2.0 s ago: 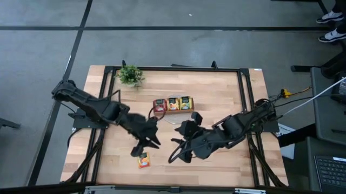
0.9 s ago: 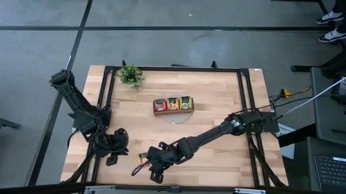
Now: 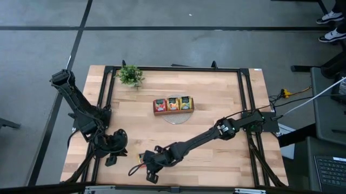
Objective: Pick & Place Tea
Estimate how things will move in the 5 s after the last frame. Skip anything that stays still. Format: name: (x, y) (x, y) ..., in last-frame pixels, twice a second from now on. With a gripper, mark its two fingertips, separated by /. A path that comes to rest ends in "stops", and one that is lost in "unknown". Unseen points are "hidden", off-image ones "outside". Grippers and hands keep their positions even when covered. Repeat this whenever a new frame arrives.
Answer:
orange tea bag packet: (144, 160) (144, 160) (144, 160) (143, 161) (142, 162) (141, 162) (141, 162) (141, 161) (141, 161) (141, 161) (152, 150)
robot's left gripper: (127, 153)/(127, 155) (127, 153)/(127, 155) (127, 153)/(127, 155) (127, 152)/(127, 155) (131, 152)/(132, 157) (133, 150)/(135, 155) (133, 156)/(135, 161) (135, 157)/(138, 162) (136, 158)/(137, 159) (137, 159)/(137, 159) (147, 148)/(147, 148)
robot's right gripper: (148, 168)/(148, 168) (148, 163)/(148, 163) (149, 164)/(149, 164) (149, 167)/(149, 167) (149, 167)/(149, 167) (148, 168)/(148, 168) (148, 168)/(148, 168) (147, 167)/(147, 167) (146, 166)/(146, 166) (146, 169)/(146, 168) (154, 158)/(155, 155)

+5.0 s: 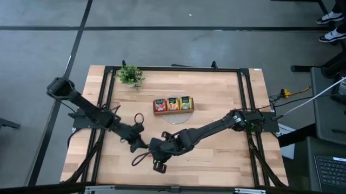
orange tea bag packet: (152, 150) (166, 121) (169, 107) (172, 105) stops
robot's left gripper: (147, 148)/(147, 148) (161, 121)/(161, 121) (163, 101)/(163, 101) (167, 101)/(167, 101) (168, 103)/(168, 103) (168, 104)/(168, 104) (168, 102)/(169, 105) (169, 105)/(169, 106) (169, 117)/(169, 117) (168, 126)/(168, 126) (168, 119)/(168, 119)
robot's right gripper: (154, 158)/(155, 155) (158, 148)/(159, 145) (159, 145)/(161, 142) (166, 133)/(167, 130) (166, 134)/(168, 130) (166, 134)/(168, 131) (166, 136)/(168, 132) (168, 135)/(169, 132) (174, 131)/(174, 131) (166, 137)/(166, 137) (178, 128)/(178, 128)

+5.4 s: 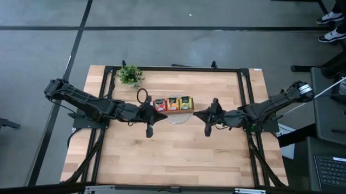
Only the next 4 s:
robot's left gripper: (167, 117)/(168, 117) (170, 111)/(170, 111) (170, 106)/(170, 106) (152, 103)/(152, 103) (144, 104)/(144, 104) stops
robot's right gripper: (193, 113)/(193, 112) (205, 114)/(205, 114) (209, 111)/(209, 111) (209, 108)/(209, 107) (209, 107)/(209, 107) (217, 102)/(217, 101) (218, 106)/(218, 105) (217, 119)/(216, 118) (217, 119)/(216, 119)

